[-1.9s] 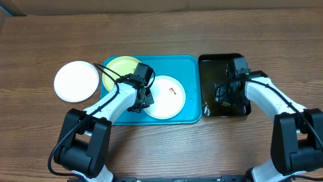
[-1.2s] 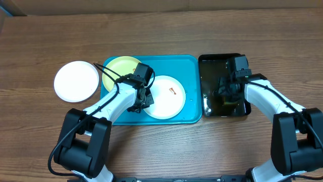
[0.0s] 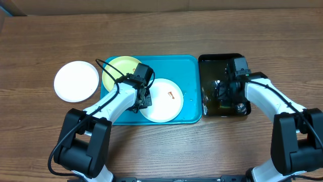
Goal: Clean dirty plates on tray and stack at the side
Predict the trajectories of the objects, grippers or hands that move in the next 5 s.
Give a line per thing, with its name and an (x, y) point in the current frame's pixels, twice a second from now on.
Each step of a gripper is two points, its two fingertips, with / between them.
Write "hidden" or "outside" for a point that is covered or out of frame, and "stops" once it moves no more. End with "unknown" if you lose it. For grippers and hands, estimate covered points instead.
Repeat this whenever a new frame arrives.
green and yellow sponge: (226, 99) (225, 100) (227, 89) (227, 89) (209, 91) (192, 93) (177, 94) (175, 96) (173, 98) (181, 96) (202, 88)
robot's right gripper: (220, 95)/(232, 97) (226, 98)/(226, 98) (228, 87)/(228, 87) (229, 86)/(229, 86) (232, 84)/(232, 84) (213, 76)/(213, 76) (180, 89)/(180, 89) (180, 91)/(180, 91) (177, 95)/(177, 95) (168, 101)/(168, 101) (189, 85)/(189, 85)

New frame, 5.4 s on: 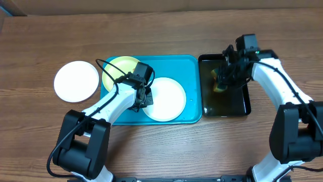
white plate with a stain: (164, 100) (164, 100) (163, 99) (163, 90) (170, 72) (193, 66) (213, 75) (227, 74) (226, 71) (221, 64) (199, 62)
green and yellow sponge: (219, 81) (223, 84) (224, 84) (224, 84) (224, 84) (224, 84) (224, 84) hidden hidden hidden hidden
robot's left gripper: (141, 103)/(142, 103) (139, 103)/(143, 102) (141, 104)/(141, 104) (139, 91)/(139, 91) (141, 67)/(142, 67) (169, 63)/(169, 63) (190, 68)/(190, 68) (212, 70)/(212, 70) (215, 63)/(215, 63) (216, 58)/(216, 58) (192, 67)/(193, 67)
robot's right gripper: (218, 81)/(218, 81) (220, 85)/(227, 86) (220, 66)/(242, 71) (253, 65)/(275, 77) stops

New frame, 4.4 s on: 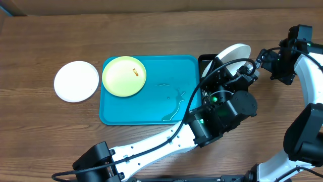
white plate with a stain: (226, 64) (203, 63) (181, 61) (106, 68) (85, 74) (69, 78) (76, 81) stops
yellow plate: (124, 76) (124, 76) (124, 76) (124, 76) (124, 76) (124, 76) (124, 76) (124, 76) (124, 76) (124, 76) (133, 81)
robot's left gripper: (216, 58)/(216, 58) (196, 67)/(197, 67) (161, 60)/(162, 60) (81, 82)/(81, 82) (50, 93)/(50, 93) (51, 94)/(51, 94) (65, 89)/(76, 77) (101, 81)/(111, 76) (104, 86)/(108, 84) (104, 90)/(107, 88) (116, 92)/(117, 92)

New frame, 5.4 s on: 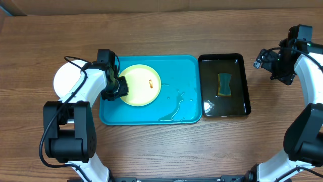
robot's right gripper: (255, 65)/(277, 78) (251, 61)/(271, 74) (221, 72)/(239, 79) (218, 81)/(237, 84) (220, 85)/(232, 88) (219, 86)/(233, 88) (218, 77)/(231, 80) (217, 86)/(235, 90) (216, 91)/(235, 95) (218, 84)/(232, 86) (216, 83)/(233, 86)

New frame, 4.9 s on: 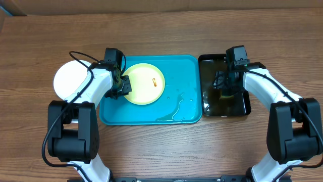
yellow plate: (143, 84) (143, 84) (143, 84) (143, 85) (144, 87) (147, 90) (148, 87) (153, 92) (157, 92) stops
green and yellow sponge: (227, 90) (225, 93) (225, 89) (223, 90) (223, 90) (228, 88) (228, 87) (230, 87) (220, 74) (173, 85) (173, 90)
robot's left gripper: (120, 93)/(125, 92) (121, 93)/(125, 92) (120, 94)/(126, 92) (120, 94)/(126, 92) (124, 92)/(124, 92) (125, 96)/(128, 95) (128, 92)/(128, 92) (133, 96)/(133, 96) (136, 95)/(136, 95) stops
robot's right gripper: (217, 83)/(232, 86) (226, 89)/(226, 89) (220, 87)/(232, 89) (221, 88)/(226, 89) (225, 89)/(226, 89) (229, 87)/(229, 87) (230, 86)/(230, 86) (231, 87)/(231, 87) (216, 74)/(217, 74) (176, 83)/(176, 83) (177, 86)/(177, 86)

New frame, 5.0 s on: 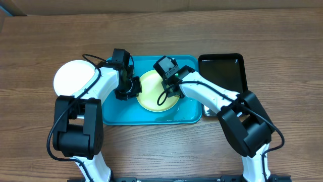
yellow plate: (158, 90) (158, 90) (158, 90) (158, 90) (158, 90) (158, 91) (163, 88) (190, 64) (221, 58) (213, 66) (208, 67)
green and yellow sponge: (173, 90) (170, 90) (166, 89) (184, 77) (223, 82) (223, 89) (223, 86) (223, 86) hidden hidden (223, 86)
robot's left gripper: (138, 95)/(138, 95) (138, 95)/(138, 95) (138, 95)/(138, 95) (137, 95)/(138, 95) (135, 95)/(140, 94) (138, 95)/(138, 94) (138, 88)/(138, 88) (164, 54)/(165, 54) (202, 55)/(202, 55) (204, 56)/(204, 56) (186, 61)/(186, 61)
robot's right gripper: (177, 86)/(177, 86) (169, 87)/(170, 87) (161, 95)/(161, 95) (192, 72)/(192, 72) (222, 82)/(223, 83) (217, 88)/(231, 89) (260, 56)/(284, 68) (294, 63)/(316, 80) stops

